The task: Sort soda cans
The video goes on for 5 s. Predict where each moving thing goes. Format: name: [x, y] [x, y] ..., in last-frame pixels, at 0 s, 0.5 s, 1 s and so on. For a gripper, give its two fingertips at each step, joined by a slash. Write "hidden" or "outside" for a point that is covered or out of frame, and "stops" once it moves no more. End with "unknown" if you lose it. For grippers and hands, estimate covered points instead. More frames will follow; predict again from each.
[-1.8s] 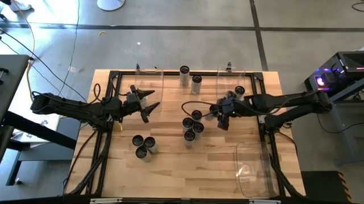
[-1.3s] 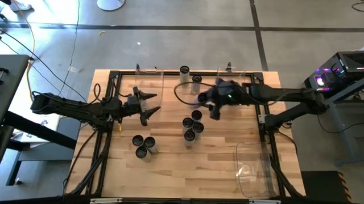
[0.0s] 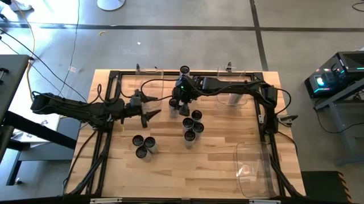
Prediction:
silver can with black top: [173, 108] [173, 108] [173, 108] [173, 108] [173, 108] [173, 108] [173, 107] [171, 106] hidden [148, 101] [148, 102]
robot's left gripper: [158, 99]/[161, 110] [159, 104]/[161, 115] [158, 103]/[159, 115] [166, 94]/[166, 107] [171, 95]/[171, 108] [175, 97]/[174, 110] [176, 100]/[178, 112] [173, 93]/[176, 100] [165, 80]/[170, 88] [151, 84]/[158, 89] [150, 91]/[157, 96]
robot's right gripper: [175, 109]/[175, 100] [179, 102]/[180, 91] [201, 94]/[205, 83] [209, 106]/[213, 95] [209, 110]/[212, 99] stops

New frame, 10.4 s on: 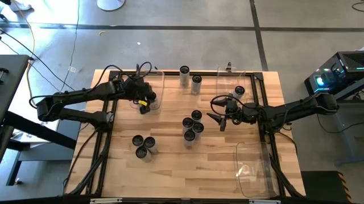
silver can with black top: [154, 101] [154, 101] [154, 101] [154, 101] [154, 101] [154, 103] [154, 105] [152, 107] stops
robot's left gripper: [153, 94]/[155, 101] [152, 92]/[155, 101] [153, 92]/[156, 102] [153, 88]/[155, 99] [155, 91]/[157, 101] [156, 95]/[157, 104] [155, 97]/[156, 106] [155, 100]/[154, 109] [154, 99]/[154, 110] [152, 98]/[152, 110] [130, 103]/[132, 114]

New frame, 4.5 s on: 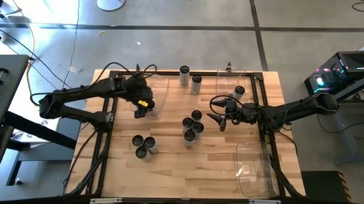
silver can with black top: [151, 108] [151, 108] [151, 108] [151, 108] [151, 108] [153, 107] [154, 105] [156, 102] [156, 102] [156, 102] [154, 99]
clear plastic bin: [151, 96] [151, 96] [151, 96] [151, 96] [151, 96] [152, 95] [152, 94] [149, 92] [148, 92] [147, 92] [143, 92]
robot's left gripper: [152, 98]/[152, 110] [130, 103]/[132, 114] [127, 107]/[129, 117] [131, 107]/[133, 115] [132, 108]/[133, 113] [140, 110]/[140, 113] [143, 110]/[143, 111] [145, 112]/[146, 114] [138, 110]/[140, 115] [137, 108]/[137, 112] [139, 110]/[139, 111]

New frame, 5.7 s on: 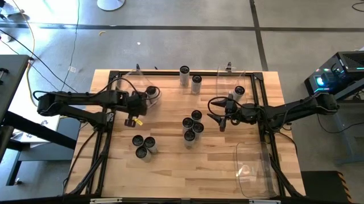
silver can with black top: [152, 95] [157, 98] [161, 101] [162, 101] [162, 101] [162, 101] [164, 103] stops
silver can with black top: [144, 101] [148, 103] [151, 105] [152, 105] stops
clear plastic bin: [138, 91] [144, 92] [149, 93] [150, 93] [150, 93] [151, 93] [156, 93] [160, 94] stops
robot's left gripper: [141, 111]/[141, 111] [146, 113]/[146, 113] [146, 112]/[146, 115] [137, 94]/[138, 98] [125, 74]/[125, 74] [127, 83]/[127, 83] [137, 78]/[137, 78] [145, 71]/[145, 71] [145, 67]/[145, 67] [152, 78]/[152, 78] [153, 77]/[153, 77]
robot's right gripper: [207, 114]/[210, 104] [207, 114]/[210, 104] [207, 114]/[210, 104] [207, 114]/[210, 104] [207, 114]/[210, 104] [207, 114]/[210, 104] [207, 114]/[210, 104] [207, 114]/[210, 104] [208, 97]/[214, 88] [198, 83]/[204, 74] [188, 82]/[192, 74]

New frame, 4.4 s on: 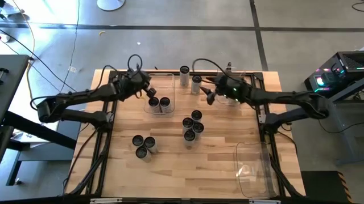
silver can with black top: [196, 85] [196, 85] [197, 86] [200, 87] [201, 96] [202, 116] [201, 120] [200, 119] [200, 115] [202, 105] [204, 97]
robot's left gripper: [151, 77]/[151, 77] [153, 77]/[153, 77] [154, 78]/[154, 78] [157, 83]/[157, 83] [170, 93]/[170, 94] [178, 103]/[174, 113] [194, 115]/[185, 124] [199, 121]/[190, 130] [199, 123]/[193, 131] [205, 111]/[202, 121] [202, 94]/[205, 104]
robot's right gripper: [200, 86]/[206, 78] [188, 82]/[192, 73] [192, 83]/[197, 75] [192, 86]/[195, 80] [206, 103]/[205, 92] [209, 125]/[203, 114] [208, 126]/[203, 115] [203, 122]/[199, 111] [203, 122]/[198, 111] [204, 111]/[202, 94] [199, 98]/[204, 82]

